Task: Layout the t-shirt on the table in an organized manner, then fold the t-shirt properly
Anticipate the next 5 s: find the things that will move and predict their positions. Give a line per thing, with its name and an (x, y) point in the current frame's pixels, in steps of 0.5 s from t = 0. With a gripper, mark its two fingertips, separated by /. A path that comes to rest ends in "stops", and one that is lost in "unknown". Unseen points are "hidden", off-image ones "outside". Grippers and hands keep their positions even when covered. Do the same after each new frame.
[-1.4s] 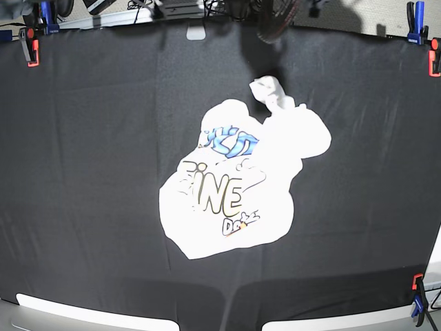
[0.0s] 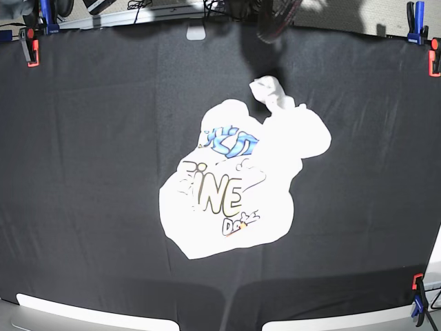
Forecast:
white printed t-shirt: (240, 177) (240, 177) (240, 177) (240, 177) (240, 177) (237, 175) (234, 173) (214, 170) (172, 164) (143, 161) (137, 161)
robot's left gripper: outside outside (345, 32)/(326, 25) (351, 113)/(330, 106) (361, 181)/(339, 175) (361, 180)/(339, 174) (361, 180)/(339, 174) (354, 180)/(331, 173) (330, 180)/(309, 173) (297, 209)/(282, 207) (247, 213)/(234, 213)
robot's right gripper: outside outside/(135, 3) (130, 36)/(105, 46) (126, 112)/(100, 121) (190, 115)/(166, 128) (231, 103)/(216, 122) (213, 109)/(212, 111) (131, 117)/(130, 118) (34, 140)/(32, 141) outside outside

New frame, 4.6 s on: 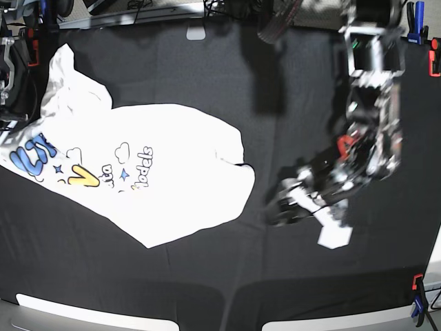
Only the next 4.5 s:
white printed t-shirt: (137, 161) (137, 161) (136, 161) (150, 146) (181, 141) (205, 136) (213, 133) (215, 132) (218, 132) (227, 132)
robot's left gripper: (278, 214)/(264, 213) (251, 209)/(238, 209) (225, 178)/(218, 178) (246, 154)/(246, 153) (292, 154)/(292, 154) (329, 140)/(329, 140) (334, 131)/(331, 134) (334, 134)/(330, 137) (370, 146)/(364, 148) (366, 188)/(359, 190)
robot's right gripper: outside outside outside outside (69, 125)/(68, 126) (86, 88)/(85, 89) (96, 97)/(82, 107) (97, 155)/(84, 164) (94, 167)/(81, 176) (94, 165)/(81, 175)

